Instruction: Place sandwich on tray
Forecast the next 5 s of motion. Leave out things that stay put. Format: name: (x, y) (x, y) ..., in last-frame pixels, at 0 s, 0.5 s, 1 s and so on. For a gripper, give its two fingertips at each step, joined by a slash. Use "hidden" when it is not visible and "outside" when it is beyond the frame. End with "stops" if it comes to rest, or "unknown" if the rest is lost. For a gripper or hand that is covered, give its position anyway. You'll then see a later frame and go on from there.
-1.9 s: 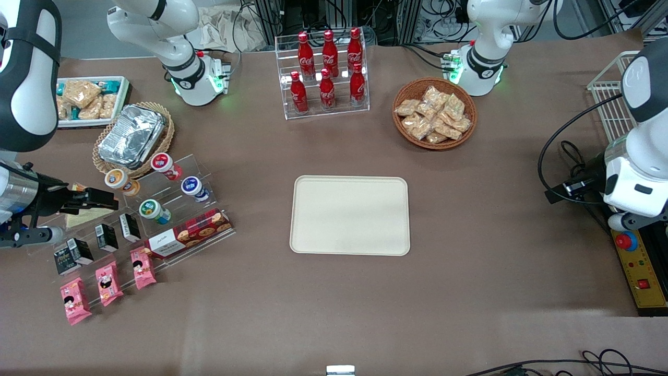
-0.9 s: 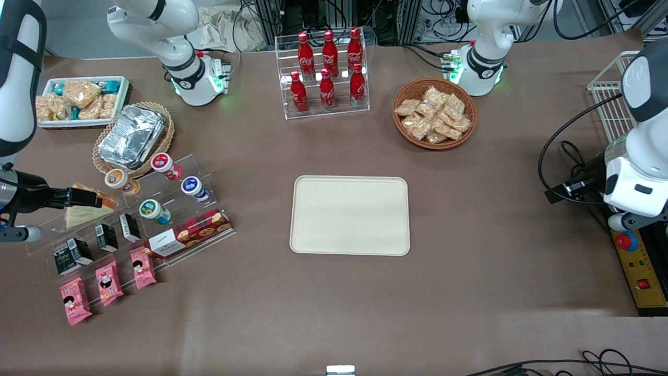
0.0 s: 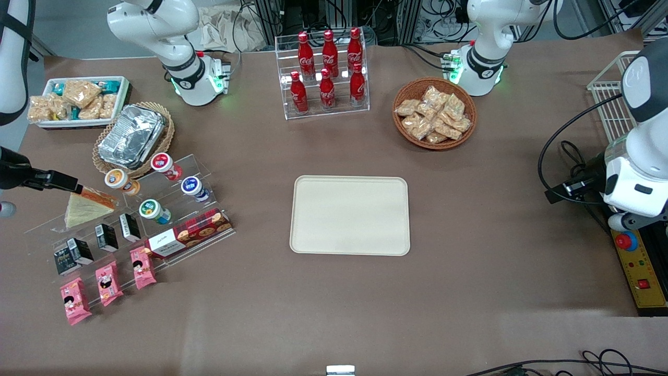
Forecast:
triangular wrapped sandwich: (89, 205) (89, 205) (89, 205) (89, 205) (89, 205) (89, 205) (89, 205) (76, 208) (61, 212) (103, 207) (160, 202)
gripper: (46, 187)/(80, 191) (44, 176)/(71, 192) (39, 167)/(54, 193) (53, 175)/(61, 202) (65, 181)/(70, 208) (74, 185)/(78, 211) (80, 189)/(83, 213) (81, 199)/(83, 212) (58, 204)/(60, 215) (83, 194)/(90, 205) (153, 188)/(161, 198)

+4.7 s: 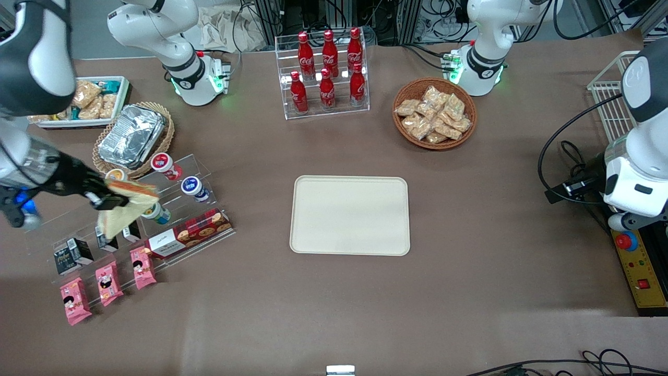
triangular wrapped sandwich: (125, 205) (192, 202) (253, 218) (292, 227) (304, 230) (312, 234) (318, 236) stops
gripper: (119, 193)/(127, 203) (186, 189)/(194, 199) (253, 208)/(259, 219) (298, 217)/(303, 228) (319, 221)/(322, 233) (323, 225)/(324, 237) (322, 228)/(324, 242) (322, 226)/(324, 251) (278, 227)/(294, 251) (185, 224)/(212, 237) (101, 214)/(130, 221)

